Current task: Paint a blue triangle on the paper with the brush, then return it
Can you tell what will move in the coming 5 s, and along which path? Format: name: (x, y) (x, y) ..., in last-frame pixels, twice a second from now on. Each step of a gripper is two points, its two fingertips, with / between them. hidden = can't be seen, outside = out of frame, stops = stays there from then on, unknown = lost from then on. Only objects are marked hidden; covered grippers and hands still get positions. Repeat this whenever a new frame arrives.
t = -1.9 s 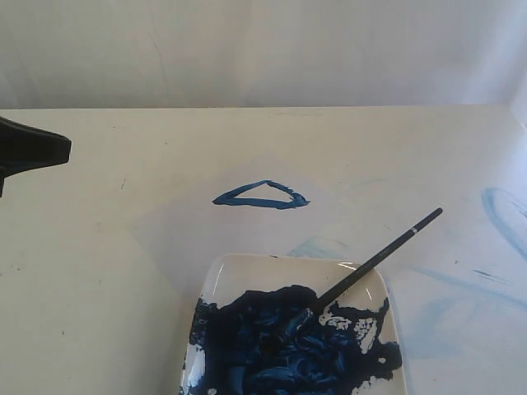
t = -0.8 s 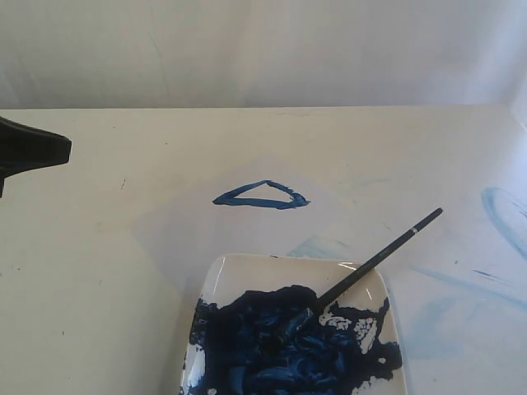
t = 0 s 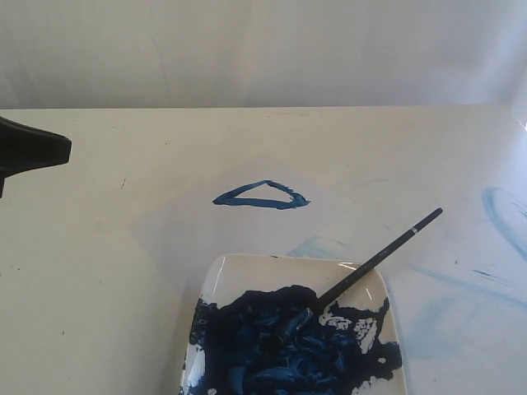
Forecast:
robot's left gripper: (65, 149)/(67, 150) (65, 149)/(67, 150) (65, 149)/(67, 150) (65, 149)/(67, 150) (64, 147)/(66, 148) (19, 96)/(22, 97) outside outside outside outside outside

